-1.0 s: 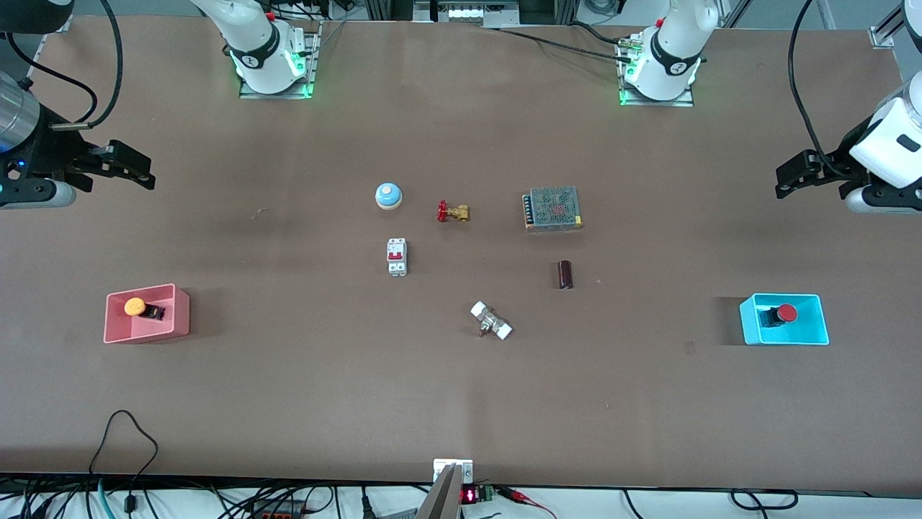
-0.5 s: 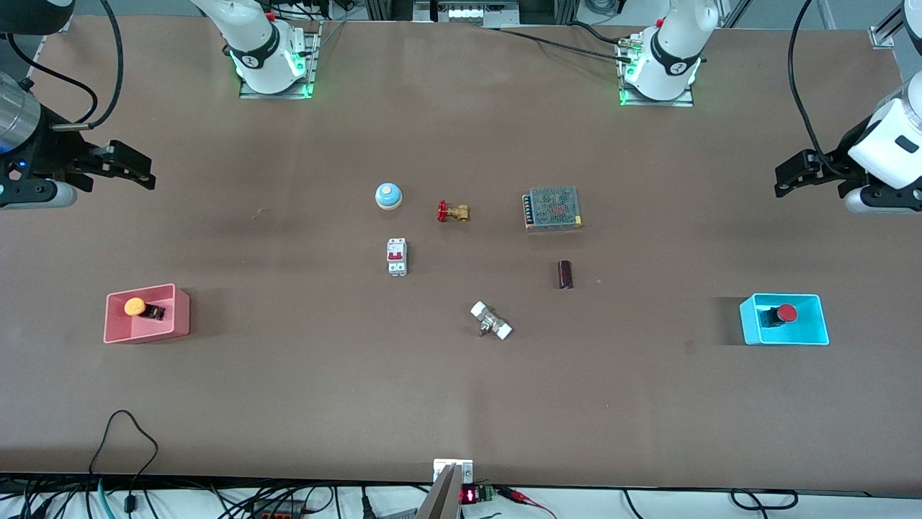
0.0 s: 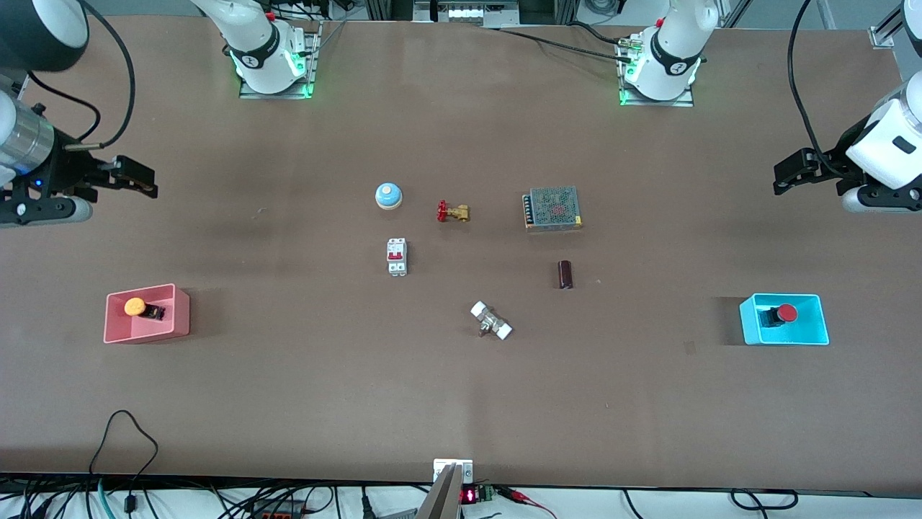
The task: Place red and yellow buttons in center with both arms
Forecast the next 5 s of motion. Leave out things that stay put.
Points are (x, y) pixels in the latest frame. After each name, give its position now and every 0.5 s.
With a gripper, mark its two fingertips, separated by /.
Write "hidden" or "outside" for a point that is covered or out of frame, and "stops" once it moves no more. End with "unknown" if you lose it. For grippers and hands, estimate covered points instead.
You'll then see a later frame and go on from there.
yellow push button: (144, 308) (144, 308) (144, 308) (144, 308) (144, 308) (144, 308) (144, 308) (143, 309) (142, 310) (160, 301) (211, 278)
robot's left gripper: (777, 189)/(835, 190) (771, 194)/(828, 196) (776, 261)/(824, 258) (783, 312)/(829, 310) (763, 320)/(804, 319) (765, 317)/(800, 316) (770, 317)/(786, 316) (789, 307)/(806, 308) (691, 301)/(708, 301) (655, 296)/(670, 296) (649, 295)/(676, 295)
robot's right gripper: (98, 198)/(153, 193) (71, 241)/(124, 234) (69, 289)/(120, 280) (89, 306)/(135, 299) (100, 319)/(144, 313) (111, 320)/(153, 313) (119, 319)/(160, 313) (128, 319)/(157, 315) (137, 319)/(152, 316) (123, 311)/(137, 308) (131, 267)/(147, 265)

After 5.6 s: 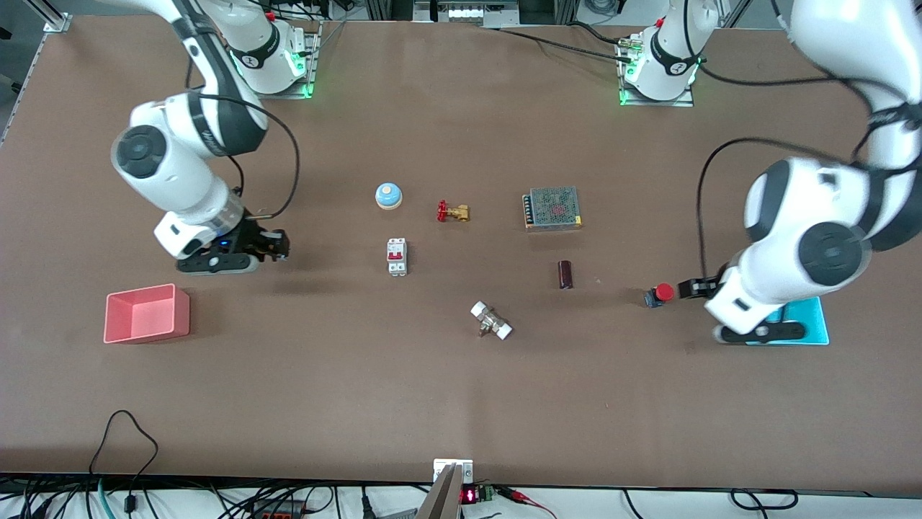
yellow push button: (272, 249) (291, 248) (310, 247) stops
robot's left gripper: (687, 293)/(735, 290) (744, 254)/(805, 255) (748, 209)/(805, 213) (759, 192)/(817, 196) (754, 196)/(811, 204) (749, 187)/(804, 195) (755, 173)/(811, 180) stops
robot's right gripper: (261, 259)/(275, 259) (287, 254)/(300, 253) (303, 260)/(315, 258) (303, 260)/(316, 258) (306, 259)/(318, 257) (304, 261)/(322, 257) (270, 273)/(311, 268) (195, 236)/(246, 237) (77, 177)/(135, 180) (87, 166)/(146, 167) (87, 168)/(145, 169)

